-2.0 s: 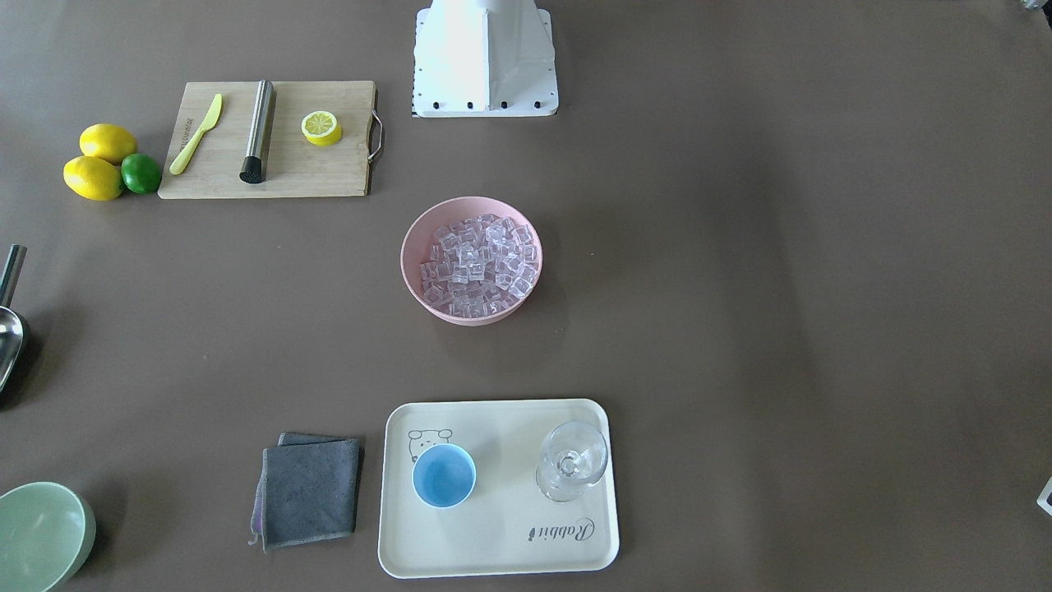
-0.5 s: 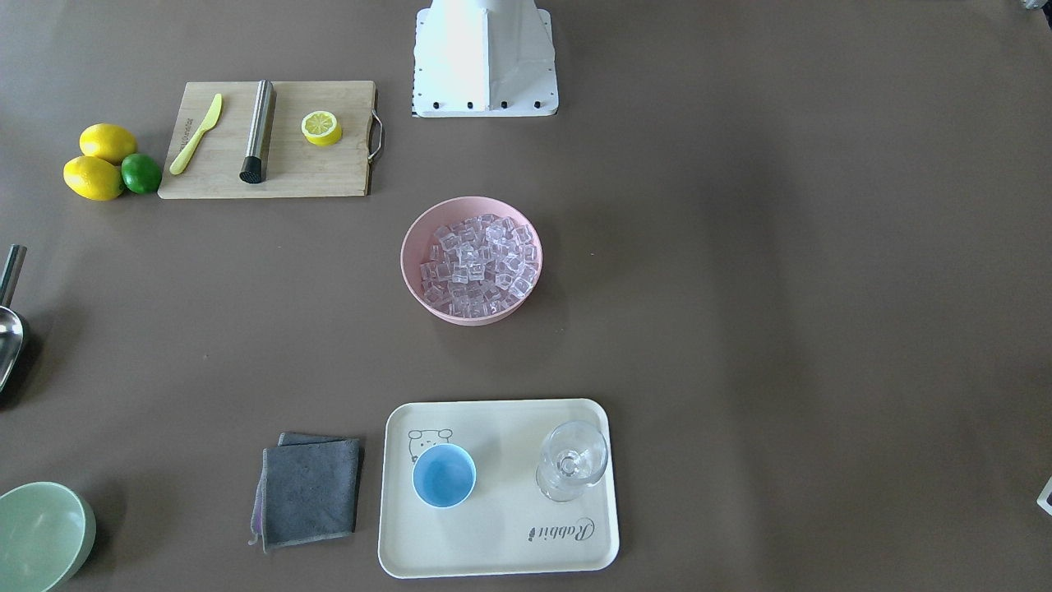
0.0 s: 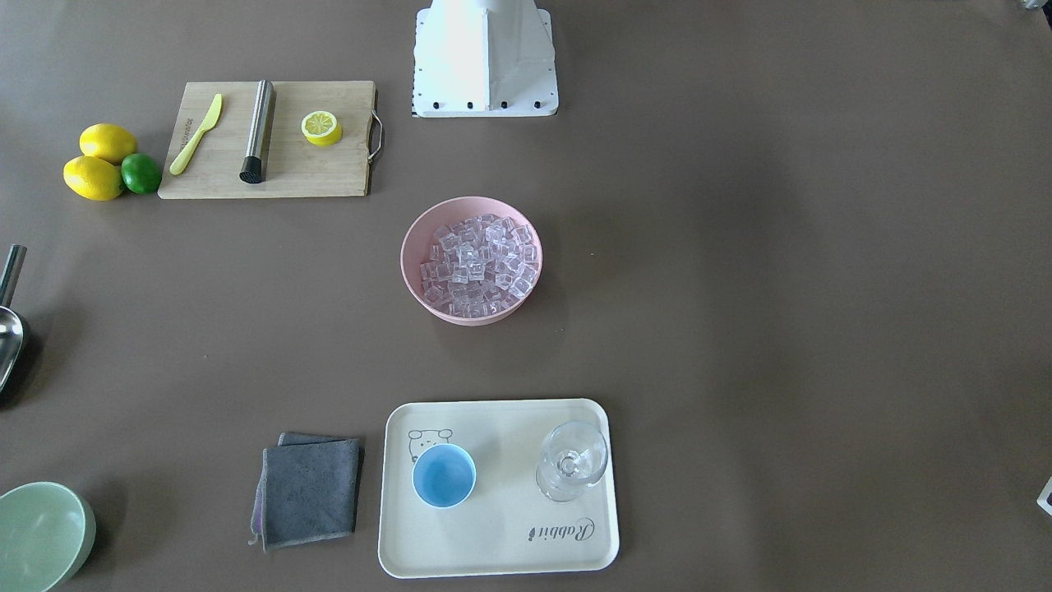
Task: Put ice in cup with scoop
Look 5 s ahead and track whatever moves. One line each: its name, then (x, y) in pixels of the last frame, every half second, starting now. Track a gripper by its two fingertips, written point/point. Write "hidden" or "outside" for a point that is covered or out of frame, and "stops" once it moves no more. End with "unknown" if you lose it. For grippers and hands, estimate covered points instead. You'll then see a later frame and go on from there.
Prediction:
robot's left gripper: outside outside outside/(1045, 243) (1024, 260)/(952, 229) (872, 255)/(816, 212) (812, 260)/(775, 210) (729, 264)/(714, 214) (672, 269)/(666, 220) (635, 286)/(634, 238) (592, 284)/(594, 237) (570, 292)/(571, 243)
robot's right gripper: outside outside outside (15, 264)/outside (25, 274)/outside (37, 276)/outside (41, 275)/(12, 272) (52, 260)/(39, 260) (16, 236)/(0, 238) outside outside

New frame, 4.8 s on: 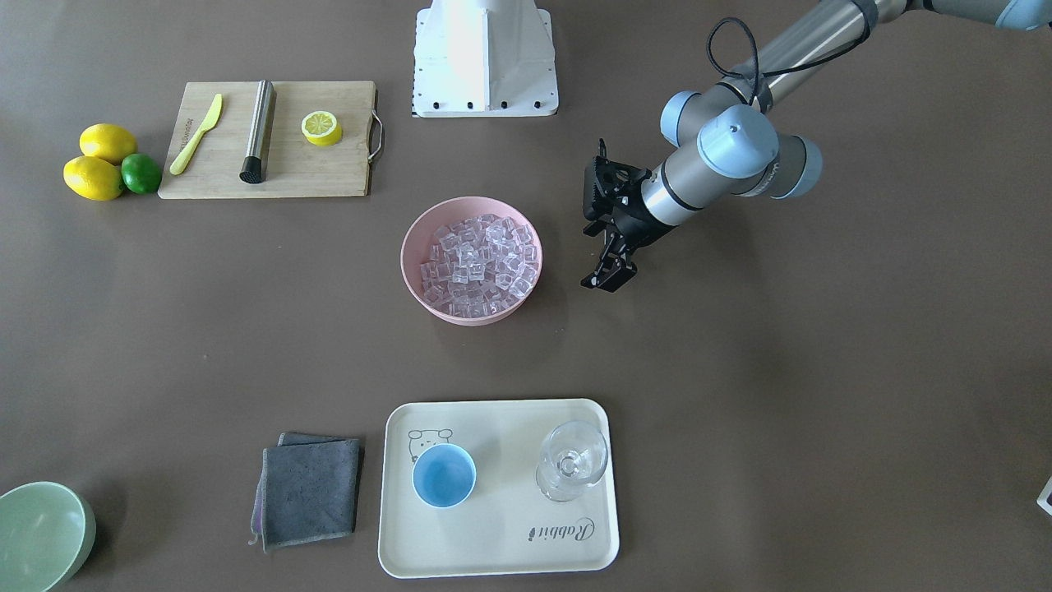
metal scoop: hidden (3, 293) (131, 251) (242, 215) (307, 194) (351, 194) (379, 203) (395, 216) (407, 228) (412, 238) (418, 242)
robot's left gripper: (581, 288)/(582, 240) (559, 298)/(560, 249) (557, 306)/(558, 256) (558, 310)/(558, 259) (548, 313)/(548, 262) (551, 310)/(547, 258) (545, 304)/(541, 252) (538, 300)/(534, 248) stops
robot's right gripper: outside outside (63, 186)/(48, 197) (171, 156)/(159, 168) (228, 133)/(219, 145) (273, 130)/(266, 142) (314, 142)/(308, 155) (336, 156)/(332, 169) (340, 170)/(336, 183) (349, 182)/(347, 194) (357, 196)/(355, 208)

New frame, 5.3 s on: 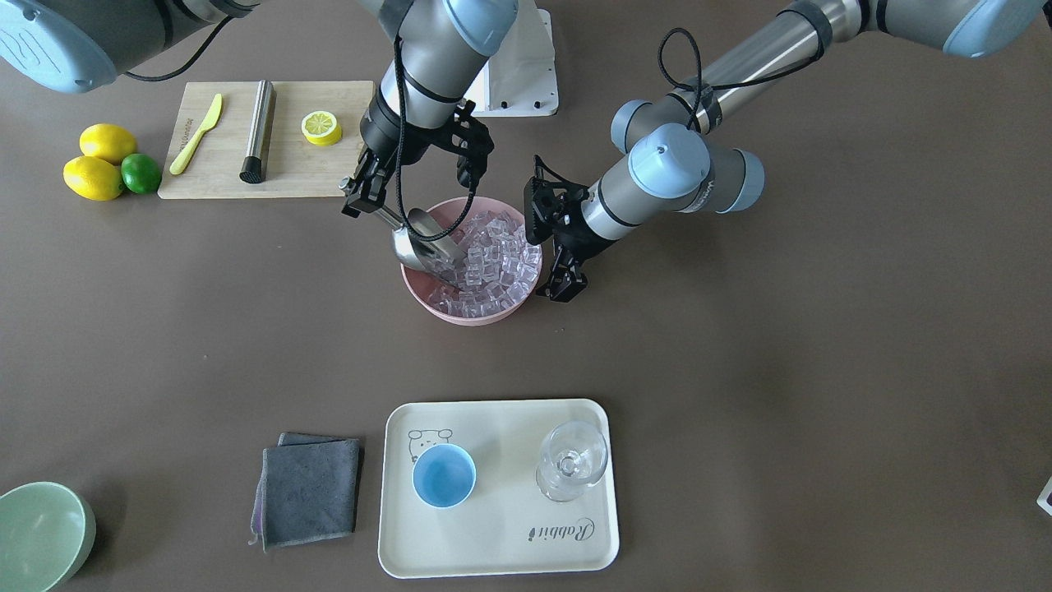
metal scoop: (422, 243) (428, 248) (434, 254) (439, 258) (440, 256) (440, 254) (441, 252) (438, 251) (414, 267) (387, 333) (361, 399)
small heap of clear ice cubes: (468, 265) (474, 269) (479, 273) (483, 276) (485, 273) (486, 271) (483, 270) (475, 271) (443, 289) (412, 354) (380, 419)
clear ice cube: (518, 286) (521, 288) (525, 290) (528, 292) (537, 304) (546, 316) (561, 349) (577, 386) stops
clear ice cube: (529, 253) (533, 254) (536, 254) (539, 255) (543, 253) (546, 251) (547, 250) (547, 250) (548, 250) (560, 254) (572, 258)
clear ice cube: (515, 227) (517, 225) (519, 224) (521, 222) (523, 221) (524, 221) (526, 220) (528, 220) (530, 220) stops
robot's left gripper: (534, 298)/(531, 246) (534, 298)/(531, 246) (534, 298)/(531, 246) (534, 297)/(531, 246) (534, 297)/(531, 246) (534, 297)/(530, 246) (533, 297)/(530, 245) (533, 297)/(530, 245) (534, 295)/(531, 243) (551, 289)/(547, 238) (561, 286)/(557, 235)
robot's right gripper: (353, 201)/(351, 212) (354, 212)/(351, 223) (354, 219)/(351, 229) (367, 226)/(362, 236) (369, 225)/(363, 235) (376, 225)/(370, 235) (371, 225)/(364, 235) (380, 219)/(371, 229) (361, 228)/(351, 238) (318, 268)/(305, 277) (300, 333)/(284, 342)

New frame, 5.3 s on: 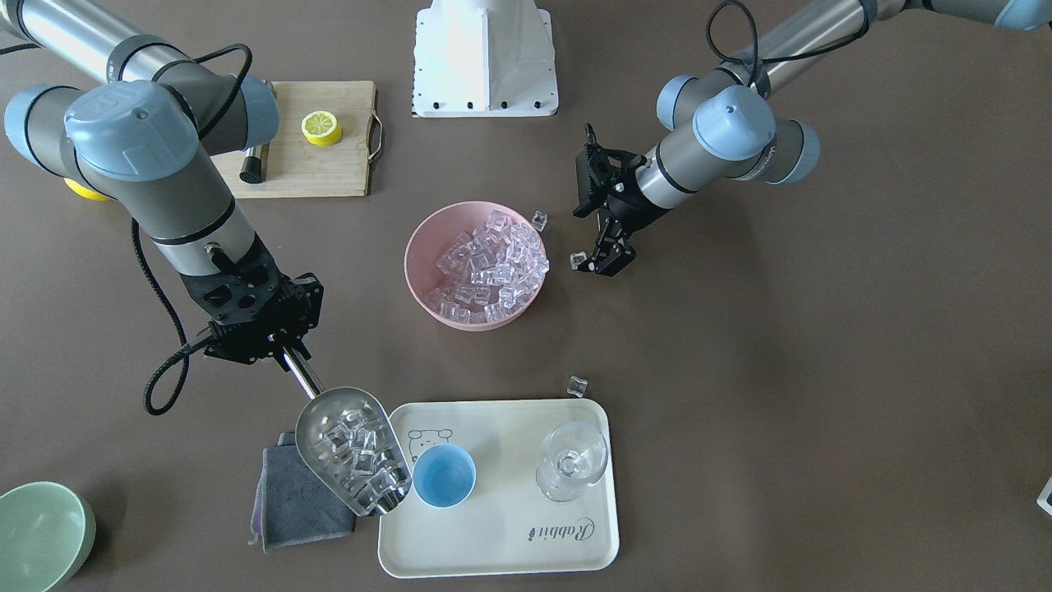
metal scoop: (345, 437) (360, 427) (376, 416) (387, 407) (362, 420) (336, 432) (229, 401) (89, 352) hidden hidden hidden
small heap of clear ice cubes: (362, 457) (380, 450) (398, 442) (415, 437) (425, 453) (434, 469) stops
robot's left gripper: (576, 272)/(571, 222) (594, 249)/(583, 197) (633, 247)/(610, 194) (679, 245)/(638, 199) (757, 251)/(702, 221) (930, 246)/(862, 239) outside/(1012, 227) outside outside outside outside
robot's right gripper: (307, 354)/(291, 363) (316, 350)/(302, 360) (323, 341)/(310, 352) (324, 331)/(311, 343) (319, 326)/(307, 339) (285, 338)/(271, 351) (199, 321)/(182, 332) (96, 263)/(78, 269) outside outside outside

